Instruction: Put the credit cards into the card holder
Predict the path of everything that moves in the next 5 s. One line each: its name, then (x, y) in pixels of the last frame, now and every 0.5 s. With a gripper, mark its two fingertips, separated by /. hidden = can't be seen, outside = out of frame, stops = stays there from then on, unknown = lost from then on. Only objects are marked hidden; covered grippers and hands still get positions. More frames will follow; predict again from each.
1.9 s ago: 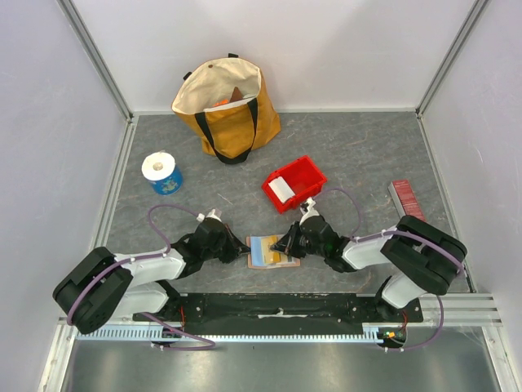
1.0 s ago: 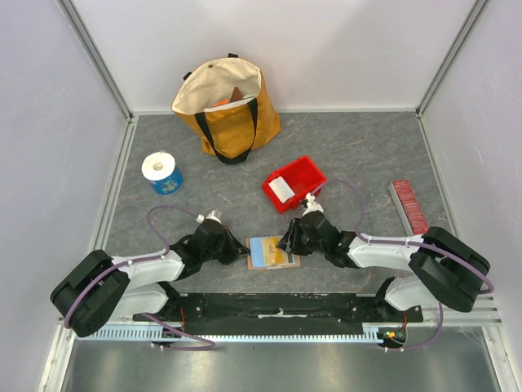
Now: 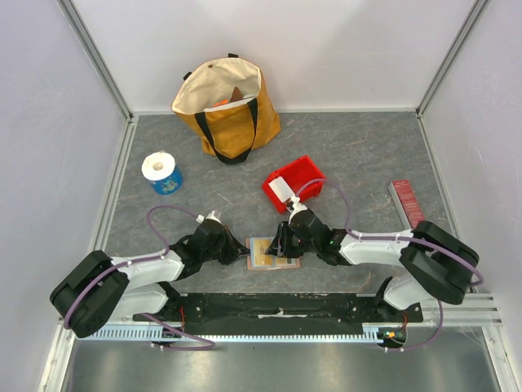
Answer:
robot's right gripper: (267, 251)/(273, 251) (274, 218)/(294, 215) (285, 201)/(310, 194) (280, 182)/(303, 178) (279, 184)/(300, 181) (279, 186)/(297, 184) (274, 188)/(290, 186) (276, 187)/(288, 186) (279, 186)/(288, 185) (278, 184)/(290, 183) (276, 182)/(291, 181)

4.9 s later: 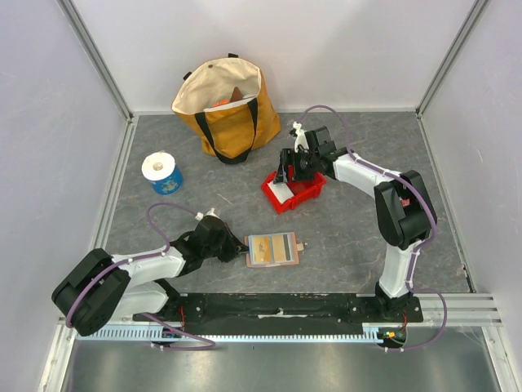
silver credit card with black stripe: (281, 189) (281, 189) (281, 189) (281, 189) (282, 189) (284, 187) (287, 186) (289, 186) (285, 192) (276, 206) hidden
robot's right gripper: (276, 182)/(291, 180) (276, 185)/(291, 183) (278, 187)/(288, 186) (280, 185)/(287, 184) (283, 185)/(285, 185) (286, 183)/(286, 183) (288, 182)/(288, 182) (288, 188)/(288, 188) (296, 169)/(296, 169) (285, 191)/(285, 191) (267, 229)/(267, 229)

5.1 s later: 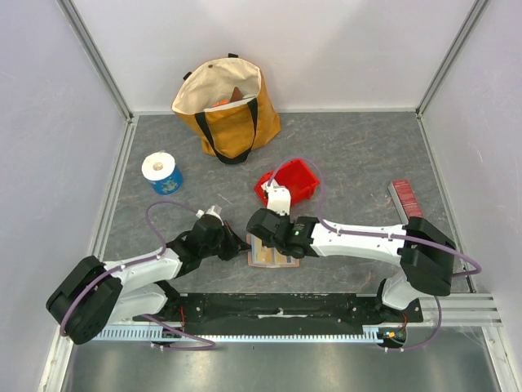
gold credit card: (263, 250) (263, 250) (263, 251) (263, 251) (263, 251) (263, 251) (263, 251) (264, 251) (269, 252) (276, 252) (282, 252)
robot's right gripper: (268, 232)/(268, 232) (255, 233)/(255, 233) (256, 235)/(256, 235) (256, 233)/(256, 233) (255, 232)/(255, 232) (255, 232)/(255, 232) (255, 229)/(255, 229) (257, 230)/(257, 230) (261, 230)/(261, 230) (270, 230)/(270, 230) (286, 237)/(286, 237)

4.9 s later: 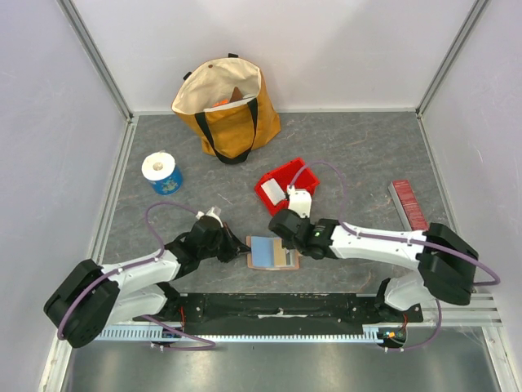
robot's right gripper: (287, 236)/(287, 236) (278, 241)/(278, 241) (274, 248)/(274, 248) (277, 248)/(277, 248) (277, 249)/(277, 249) (274, 249)/(274, 249) (278, 252)/(278, 252) (271, 251)/(271, 251) (274, 249)/(274, 249) (273, 249)/(273, 249) (271, 253)/(272, 253)

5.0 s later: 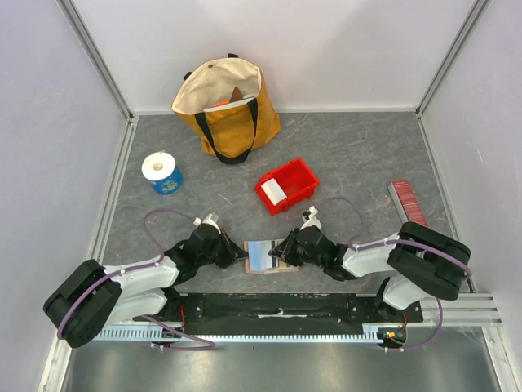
gold credit card: (281, 256) (281, 256) (281, 257) (281, 258) (281, 258) (279, 257) (278, 257) (278, 257) (275, 256) (268, 256) (258, 256)
silver credit card with black stripe: (269, 254) (267, 255) (265, 257) (262, 258) (259, 258) (257, 257) (256, 257) (256, 257) (256, 257) hidden hidden
robot's right gripper: (270, 253)/(271, 253) (269, 248)/(279, 251) (263, 251)/(272, 253) (263, 256)/(269, 257) (264, 258)/(264, 258) (267, 244)/(278, 244) (278, 252)/(290, 253) (277, 255)/(284, 256) (274, 255)/(280, 256) (262, 256)/(268, 256) (250, 258)/(261, 257)

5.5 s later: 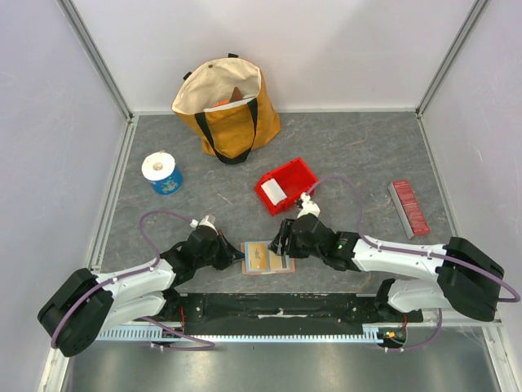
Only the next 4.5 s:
robot's right gripper: (270, 247)/(283, 248) (278, 251)/(291, 252) (278, 254)/(288, 255) (279, 253)/(284, 254) (272, 254)/(279, 255) (268, 254)/(276, 254) (268, 254)/(277, 254) (276, 254)/(289, 254) (276, 257)/(285, 257) (272, 254)/(280, 254)

